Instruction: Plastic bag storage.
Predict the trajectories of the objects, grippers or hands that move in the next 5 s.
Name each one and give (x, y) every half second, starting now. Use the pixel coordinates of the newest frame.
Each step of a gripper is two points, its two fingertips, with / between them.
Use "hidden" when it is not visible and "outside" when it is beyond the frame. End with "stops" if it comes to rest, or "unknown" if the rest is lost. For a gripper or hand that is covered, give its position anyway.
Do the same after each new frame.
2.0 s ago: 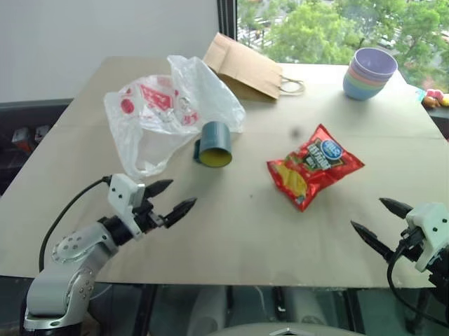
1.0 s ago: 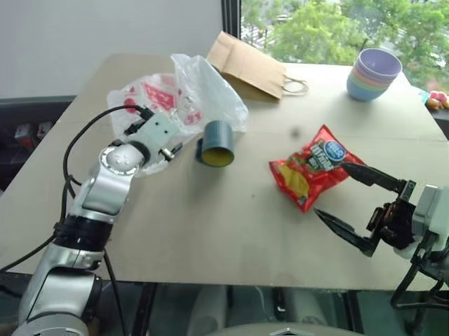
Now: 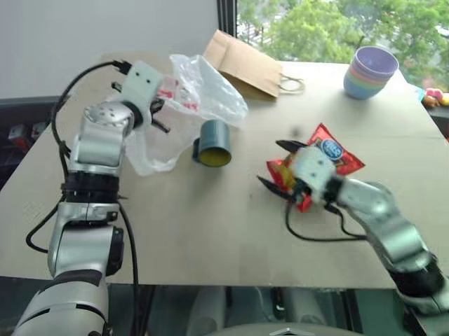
white plastic bag: (181, 111) (182, 111) (204, 121) (226, 131) (227, 136) (228, 134) (230, 137) (227, 135) (226, 134) (228, 135) (222, 135)
teal mug: (214, 144) (213, 142) (225, 136) (238, 129) (233, 131) (223, 130) stops
red chip bag: (314, 167) (314, 167) (311, 166) (309, 164) (309, 164) (309, 165) (312, 165) (307, 165) (307, 164) (318, 163) (298, 173)
left gripper: (161, 99)/(165, 102) (160, 103)/(164, 106) (189, 104)/(192, 107) (218, 105)/(221, 108) (228, 105)/(230, 107) (208, 104)/(210, 107) (211, 107)/(212, 110) (207, 107)/(209, 110) (202, 108)/(204, 111) (204, 109)/(205, 112) (206, 108)/(208, 111)
right gripper: (257, 176)/(275, 141) (213, 153)/(228, 139) (225, 144)/(237, 133) (237, 134)/(246, 126) (237, 129)/(248, 120) (267, 135)/(288, 116) (332, 164)/(337, 163) (320, 163)/(327, 160) (306, 186)/(324, 184) (311, 188)/(318, 186) (311, 192)/(318, 184)

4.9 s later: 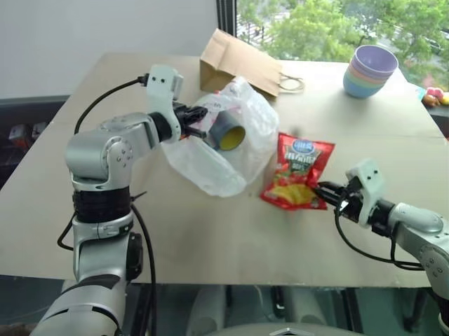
white plastic bag: (222, 135) (225, 135) (225, 136) (229, 136) (228, 136) (230, 134) (226, 129) (220, 134) (218, 131) (213, 132) (224, 123)
red chip bag: (297, 172) (299, 175) (297, 174) (305, 172) (273, 180) (239, 153) (228, 142) (227, 134) (219, 136) (221, 141) (230, 136)
left gripper: (206, 108)/(208, 111) (207, 106)/(208, 109) (209, 107)/(210, 110) (209, 107)/(210, 110) (215, 106)/(216, 109) (222, 136)/(223, 139) (214, 135)/(215, 138) (217, 141)/(217, 144) (222, 129)/(223, 132) (215, 123)/(215, 127) (222, 99)/(223, 103)
right gripper: (313, 190)/(317, 183) (302, 202)/(322, 188) (295, 204)/(313, 194) (303, 200)/(310, 196) (283, 202)/(289, 195) (250, 169)/(254, 164) (240, 160)/(245, 156) (230, 148)/(235, 144) (202, 153)/(225, 135) (258, 144)/(274, 133) (286, 107)/(294, 100)

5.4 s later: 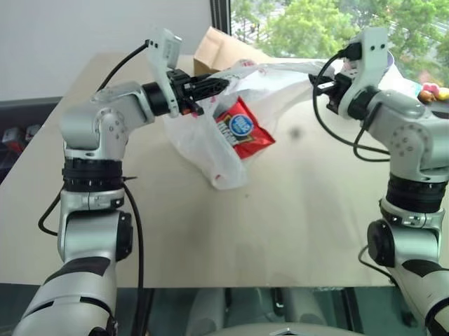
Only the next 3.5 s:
white plastic bag: (233, 116) (244, 117) (246, 117) (236, 92) (224, 61) (257, 48) (281, 114) (282, 137)
teal mug: (224, 122) (241, 120) (243, 120) (233, 113) (220, 105) (247, 90) hidden hidden
red chip bag: (236, 132) (259, 134) (262, 135) (237, 100) (205, 56) (230, 58) (261, 115) (265, 134)
left gripper: (228, 81)/(229, 84) (217, 178)/(221, 186) (257, 174)/(260, 178) outside outside outside (215, 151)/(217, 154) (189, 171)/(207, 185)
right gripper: (309, 78)/(309, 74) (305, 95)/(307, 91) (311, 99)/(312, 96) outside outside (384, 6)/(387, 2) (350, 141)/(354, 137) (349, 208)/(373, 190)

